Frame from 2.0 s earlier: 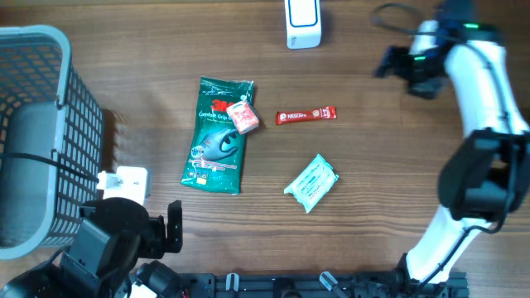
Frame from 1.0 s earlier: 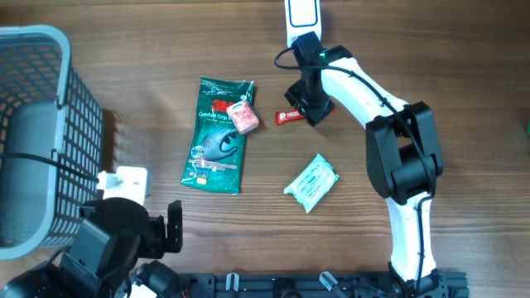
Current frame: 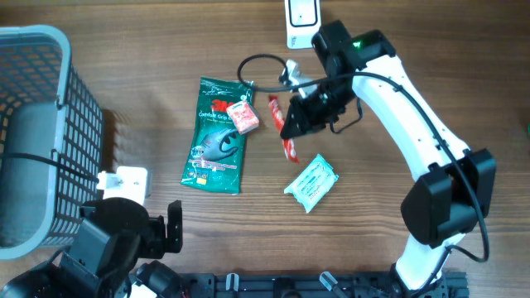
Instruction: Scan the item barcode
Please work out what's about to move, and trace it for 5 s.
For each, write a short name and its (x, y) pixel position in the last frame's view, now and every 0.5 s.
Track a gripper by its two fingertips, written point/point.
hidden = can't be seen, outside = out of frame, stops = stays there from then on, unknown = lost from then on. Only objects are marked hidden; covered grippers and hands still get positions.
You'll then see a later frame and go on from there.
red Nescafe stick sachet: (282, 128) (259, 128) (245, 114) (230, 107) (228, 106) (257, 117) (286, 126) (285, 125) (286, 124) (285, 125) (288, 117)
robot's right gripper: (283, 138)/(283, 138) (262, 138)/(261, 138) (238, 120)/(238, 119) (224, 94)/(224, 93) (228, 106)/(227, 106) (253, 121)/(253, 121) (291, 86)/(298, 87) (276, 122)/(293, 125) (279, 129)/(294, 132) (280, 128)/(288, 130) (285, 131)/(285, 131)

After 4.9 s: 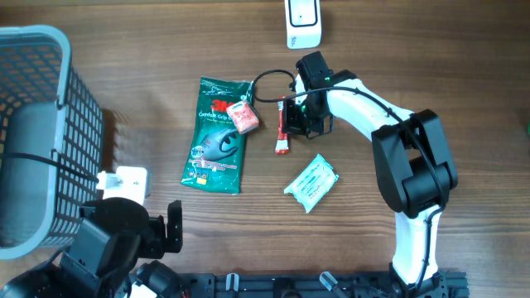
red Nescafe stick sachet: (282, 127) (311, 79) hidden hidden (330, 10) (394, 45) (459, 80) (510, 108) stops
robot's right gripper: (284, 131)/(284, 131) (311, 78)/(311, 78) (320, 24)/(320, 24) (330, 20)/(331, 20) (332, 10)/(332, 10) (489, 26)/(489, 26) (527, 94)/outside (492, 45)/(524, 71) (419, 77)/(455, 102) (329, 171)/(351, 187) (315, 187)/(320, 191)

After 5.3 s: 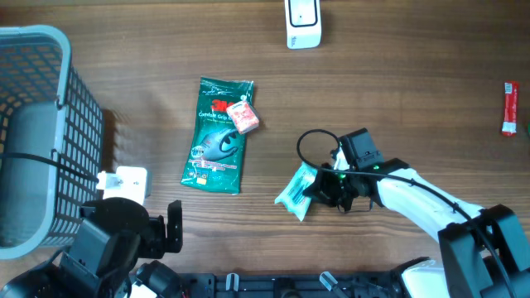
light teal wipes packet: (301, 190) (277, 194) (276, 195) (311, 188) (323, 190) (326, 196) (327, 186) (328, 167) (320, 143) (303, 104) (311, 61)
robot's right gripper: (305, 195)/(305, 196) (285, 197)/(285, 198) (286, 198)/(287, 199) (316, 189)/(316, 190) (329, 190)/(329, 190) (331, 188)/(331, 189) (332, 201)/(332, 201) (335, 179)/(335, 180) (328, 141)/(328, 142) (313, 113)/(313, 114) (288, 39)/(289, 39)

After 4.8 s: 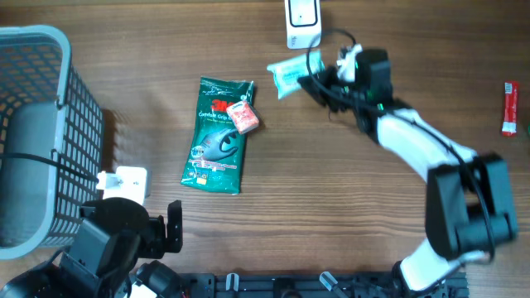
light teal wipes packet: (296, 73) (357, 67) (432, 77) (497, 90) (519, 110) stops
small red and white packet: (243, 117) (243, 117) (243, 117) (243, 117) (243, 117) (243, 117) (243, 117) (243, 117) (239, 123) (290, 164) (308, 192)
green 3M gloves pack: (218, 136) (218, 136) (218, 136) (218, 136) (218, 136) (218, 136) (218, 136) (218, 136) (217, 143) (220, 153) (221, 155)
robot's right gripper: (298, 75)/(299, 76) (285, 31)/(285, 32) (339, 50)/(340, 51) (521, 89)/(522, 92) (477, 68)/(488, 99) (302, 97)/(323, 118) (248, 112)/(261, 128) (243, 113)/(254, 128) (249, 124)/(250, 124) (304, 157)/(305, 158) (318, 189)/(319, 190)

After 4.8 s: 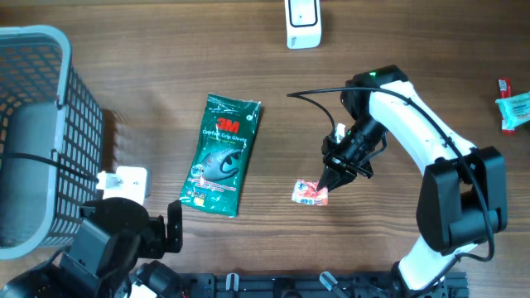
small red and white packet: (310, 193) (306, 192) (296, 165) (294, 85) (300, 26) hidden hidden hidden hidden (525, 102) (525, 102)
robot's right gripper: (321, 190)/(322, 190) (316, 189)/(318, 189) (309, 172)/(310, 172) (301, 82)/(302, 82) (313, 17)/(314, 17) (304, 2)/(305, 2) (370, 1)/(371, 1) outside (506, 70)/outside (345, 69)/(364, 94) (237, 123)/(270, 119)

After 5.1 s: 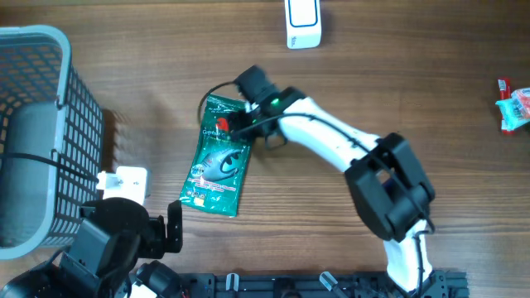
green 3M gloves pack: (221, 155) (237, 152) (251, 149) (258, 148) (262, 148) (266, 149) (265, 151) (262, 153) (280, 141) (296, 131) (303, 126)
robot's right gripper: (230, 133)/(262, 126) (245, 166)/(273, 156) (280, 145)/(309, 136) (233, 150)/(264, 135) (228, 172)/(258, 151) (255, 167)/(255, 167) (260, 144)/(260, 144) (267, 160)/(267, 160) (283, 144)/(283, 144) (300, 140)/(301, 140) (285, 140)/(286, 140)

